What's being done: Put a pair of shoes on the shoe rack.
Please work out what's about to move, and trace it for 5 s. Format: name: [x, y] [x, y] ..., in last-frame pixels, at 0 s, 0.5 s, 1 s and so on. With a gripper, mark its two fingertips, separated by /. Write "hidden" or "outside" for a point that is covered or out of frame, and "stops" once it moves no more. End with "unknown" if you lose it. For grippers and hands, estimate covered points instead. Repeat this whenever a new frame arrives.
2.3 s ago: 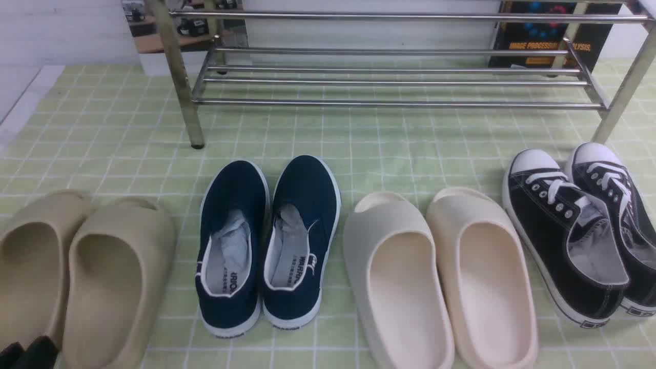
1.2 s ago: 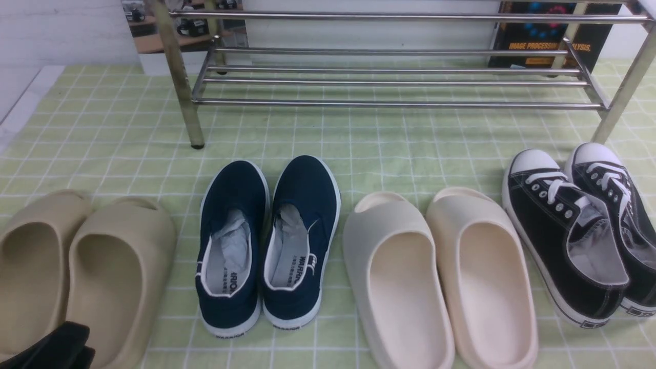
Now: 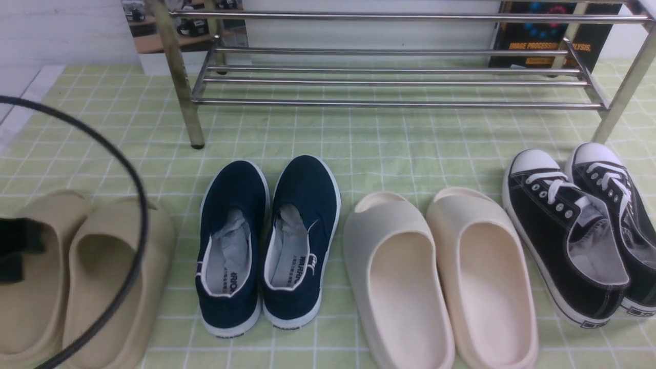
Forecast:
navy slip-on shoe: [233, 248] [233, 248] [233, 246] [240, 218] [254, 158] [267, 98] [275, 74] [276, 76] [277, 78] [279, 70] [282, 60]
robot's left gripper: [7, 262]/[40, 256] [185, 262]/[211, 260] [213, 289]/[236, 286] [217, 211]/[219, 211] [226, 153]/[228, 152] [257, 117]/[259, 117] [265, 102]/[266, 101] [251, 79]/[266, 77] [246, 66]/[257, 65] [271, 125]/[271, 125] [276, 95]/[276, 95]

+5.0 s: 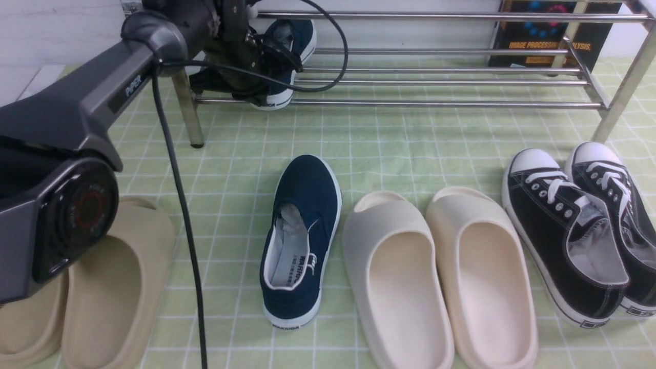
navy slip-on shoe: [300, 242] [300, 242] [300, 242] [300, 242] [304, 233] [323, 190] [343, 146] [341, 97] [334, 74] stops
robot's left gripper: [276, 95]/[276, 95] [241, 45]/[241, 45] [221, 113]/[221, 113] [261, 273]/[266, 273] [275, 271]/[304, 269] [287, 230]/[288, 230] [328, 140]/[330, 140] [326, 94]/[326, 94] [335, 76]/[336, 76] [323, 65]/[334, 61] [300, 72]/[313, 70]

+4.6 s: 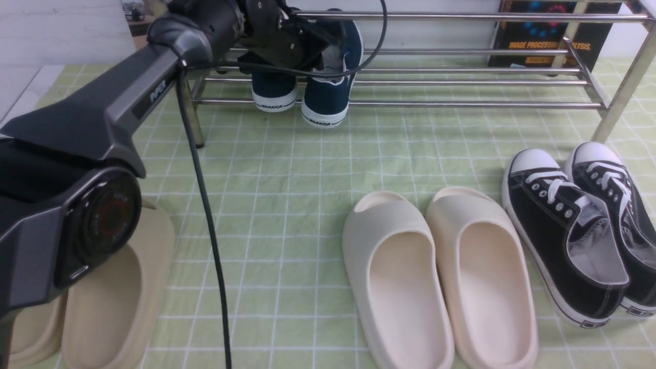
robot's left gripper: [319, 64]/[336, 57] [303, 91]/[309, 90] [325, 108]/[325, 108] [322, 103]/[322, 103] outside outside outside outside outside [17, 352]/[17, 352] [22, 366]/[22, 366]

